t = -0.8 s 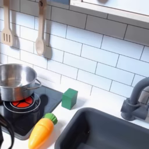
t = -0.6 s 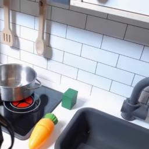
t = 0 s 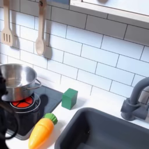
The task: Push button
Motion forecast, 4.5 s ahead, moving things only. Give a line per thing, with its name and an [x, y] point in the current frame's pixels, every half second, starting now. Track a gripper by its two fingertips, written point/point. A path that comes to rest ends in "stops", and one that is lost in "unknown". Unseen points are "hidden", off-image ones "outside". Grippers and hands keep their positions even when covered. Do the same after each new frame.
black robot gripper: outside outside [0, 115]/[5, 116] [3, 78]/[8, 79] [4, 50]/[9, 51] [2, 33]/[5, 33] [0, 16]/[2, 16] [0, 5]/[2, 5] outside outside

